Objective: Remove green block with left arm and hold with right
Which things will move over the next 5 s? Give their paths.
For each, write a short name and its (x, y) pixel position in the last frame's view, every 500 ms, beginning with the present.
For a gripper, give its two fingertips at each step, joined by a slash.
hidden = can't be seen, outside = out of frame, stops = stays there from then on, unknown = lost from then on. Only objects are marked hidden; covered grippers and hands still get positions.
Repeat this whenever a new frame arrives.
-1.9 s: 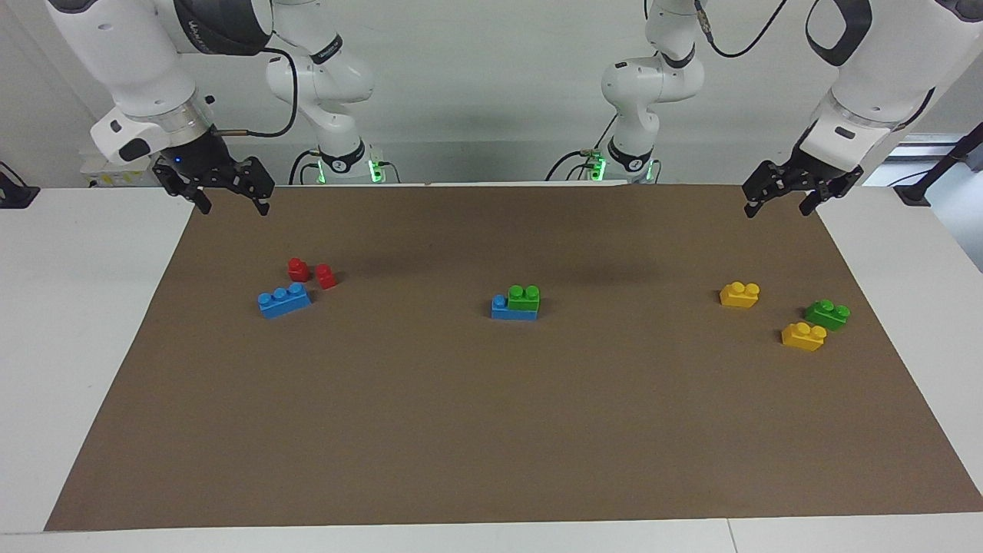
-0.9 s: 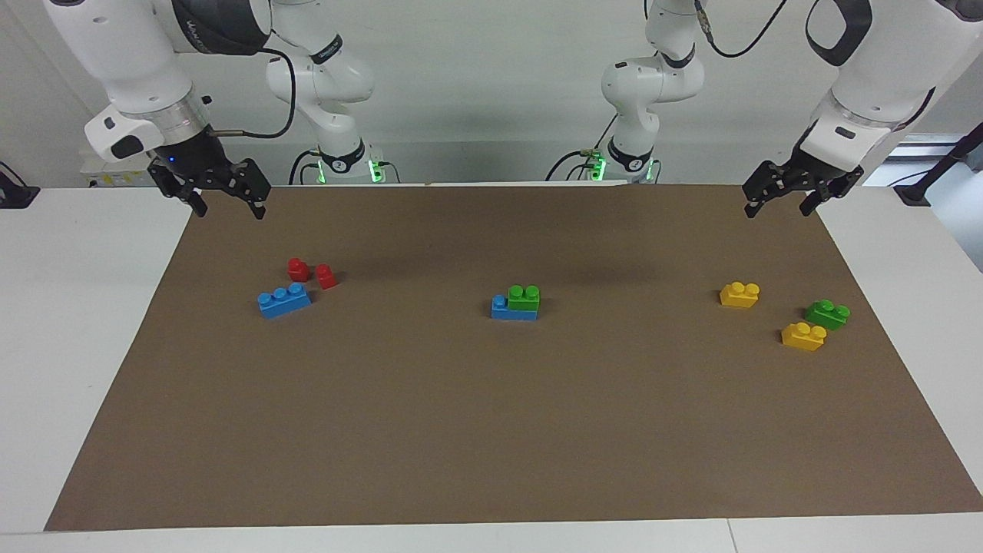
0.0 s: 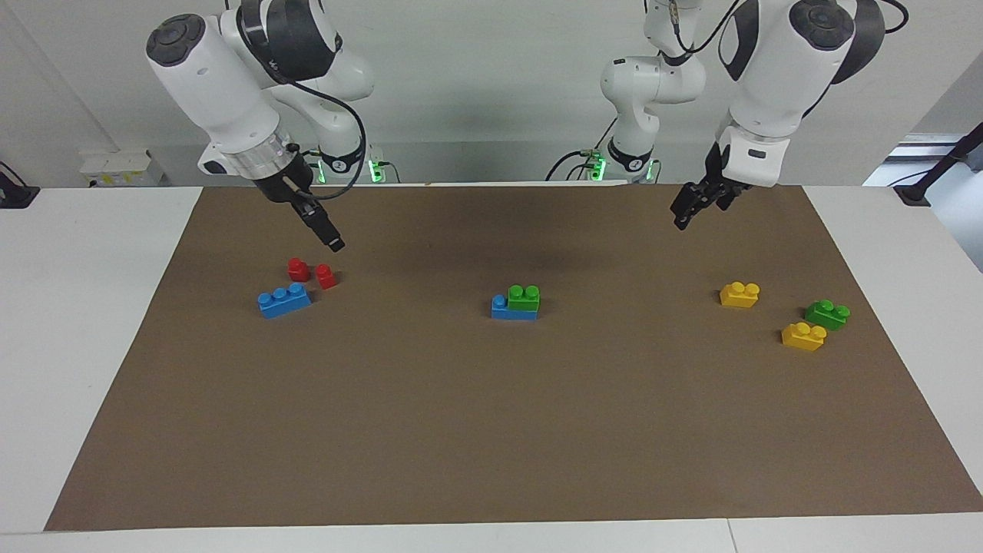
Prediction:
robot's left gripper: (684, 226)/(723, 207) (657, 230)/(679, 201) (645, 244)/(643, 209) (604, 242)/(595, 207) (568, 265)/(557, 230) (549, 288)/(537, 253) (545, 299)/(534, 264) (538, 310)/(527, 276) (538, 312)/(527, 278) (538, 313)/(526, 280) (529, 303)/(526, 291)
robot's right gripper: (317, 218)/(338, 246) (371, 229)/(380, 263) (428, 250)/(429, 287) (450, 263)/(452, 298) (465, 274)/(467, 308) (482, 284)/(484, 316) (488, 287)/(490, 318) (492, 291)/(494, 319) (494, 299)/(496, 316) stops

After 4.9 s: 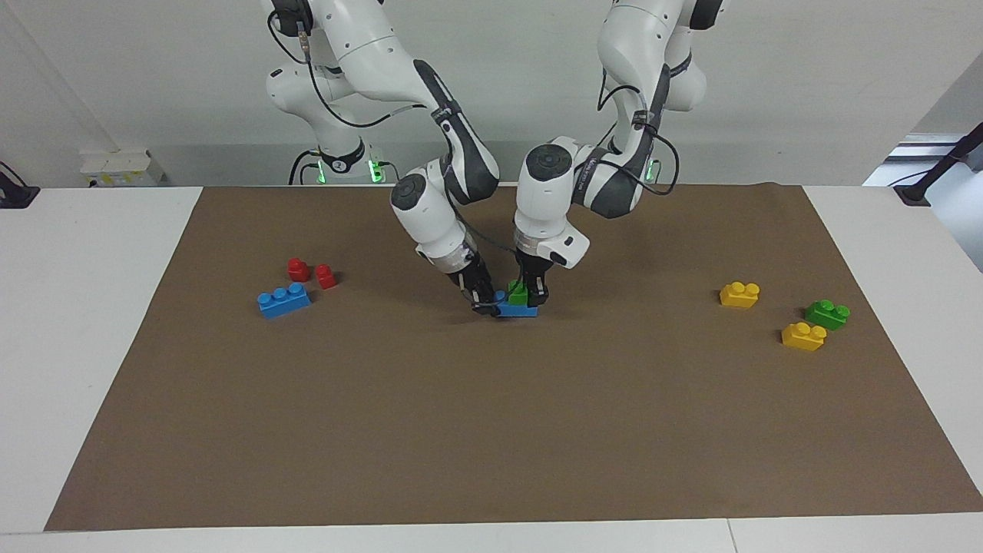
green toy block: (522, 293) (521, 293) (550, 293) (598, 293) (660, 301) (698, 314) (713, 329) (717, 339) (724, 339) stops
long blue toy block: (515, 306) (513, 307) (490, 311) (452, 316) (342, 322) (322, 330) stops
robot's left gripper: (532, 307)/(527, 289) (529, 303)/(526, 291) (541, 291)/(537, 279) (606, 301)/(602, 288) (670, 313)/(668, 300) (714, 322)/(714, 310) (720, 343)/(722, 331) (729, 351)/(732, 340) (729, 357)/(737, 335) (732, 361)/(744, 332) (735, 348)/(756, 323)
robot's right gripper: (494, 303)/(495, 314) (493, 304)/(495, 316) (494, 306)/(495, 317) (437, 317)/(437, 330) (300, 323)/(299, 335) (308, 333)/(308, 346) (307, 333)/(306, 351) (295, 321)/(293, 355) (258, 273)/(274, 301) (222, 202)/(263, 216) (208, 200)/(264, 202)

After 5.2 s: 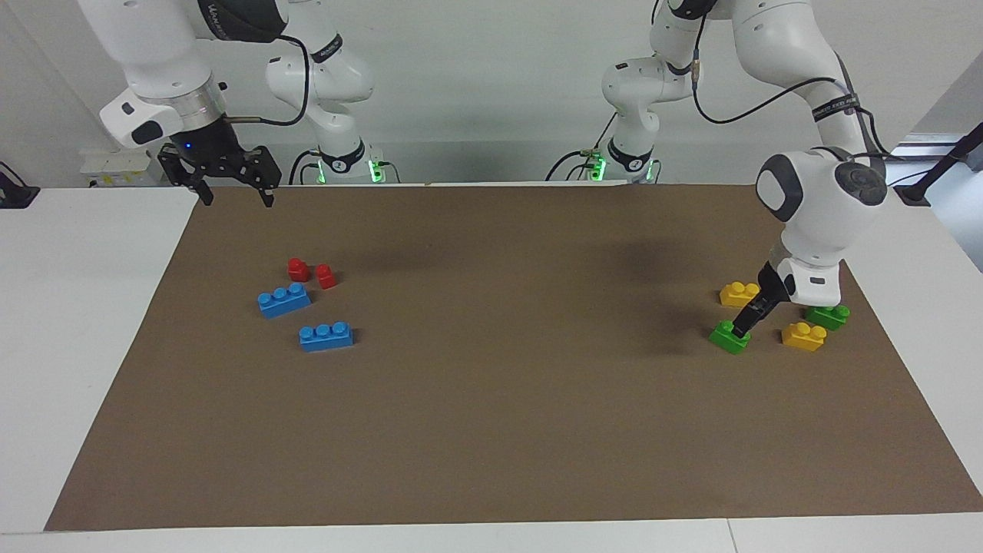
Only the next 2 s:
robot's left gripper: (742, 331)/(767, 308) (757, 274)/(794, 259) (754, 226)/(801, 219) (753, 213)/(802, 208) (752, 213)/(801, 208)

